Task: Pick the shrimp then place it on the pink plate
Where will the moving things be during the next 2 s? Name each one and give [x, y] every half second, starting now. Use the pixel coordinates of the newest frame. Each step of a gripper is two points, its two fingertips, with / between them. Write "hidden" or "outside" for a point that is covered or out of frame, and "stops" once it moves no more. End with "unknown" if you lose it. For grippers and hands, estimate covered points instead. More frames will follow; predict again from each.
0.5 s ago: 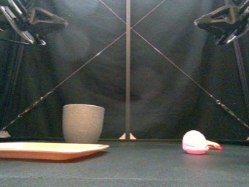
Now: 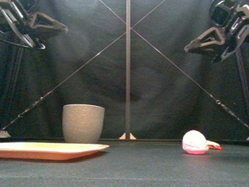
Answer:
right gripper: [185, 48]/[186, 50] [189, 74]/[190, 85] [205, 107]/[209, 116] [204, 120]/[209, 127] [203, 134]/[210, 139]

